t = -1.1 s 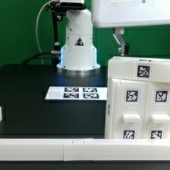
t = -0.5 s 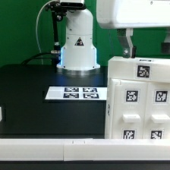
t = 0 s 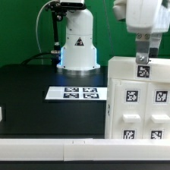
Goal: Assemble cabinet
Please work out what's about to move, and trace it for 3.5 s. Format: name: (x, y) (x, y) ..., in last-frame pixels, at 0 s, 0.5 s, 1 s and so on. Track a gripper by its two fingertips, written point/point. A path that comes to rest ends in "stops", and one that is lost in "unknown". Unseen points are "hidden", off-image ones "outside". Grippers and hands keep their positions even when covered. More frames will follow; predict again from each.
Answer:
gripper: (143, 63)/(151, 58) (140, 68)/(149, 64) (134, 67)/(154, 65) (129, 65)/(161, 67) (130, 64)/(162, 68) (134, 63)/(158, 68) (140, 63)/(153, 68) (144, 63)/(150, 68)

